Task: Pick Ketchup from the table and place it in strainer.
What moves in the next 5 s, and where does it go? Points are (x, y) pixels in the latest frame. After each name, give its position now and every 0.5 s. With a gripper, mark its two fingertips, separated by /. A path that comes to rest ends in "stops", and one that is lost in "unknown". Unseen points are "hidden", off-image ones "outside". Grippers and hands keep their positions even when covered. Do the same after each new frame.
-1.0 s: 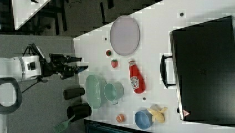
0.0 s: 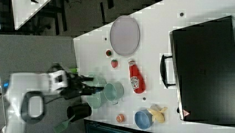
red ketchup bottle: (137, 78) (137, 78) (136, 77) (135, 77) (135, 76) (128, 76) (111, 80) (95, 84) (88, 86) (91, 88) (94, 89)
black robot gripper: (93, 79)/(104, 89) (108, 79)/(117, 83) (118, 80)/(127, 79) (123, 79)/(131, 79) (128, 79)/(135, 78) (126, 80)/(132, 80) (109, 84)/(116, 84) (93, 88)/(99, 88) (85, 92)/(92, 91) (88, 94)/(94, 94) (90, 96)/(96, 95)

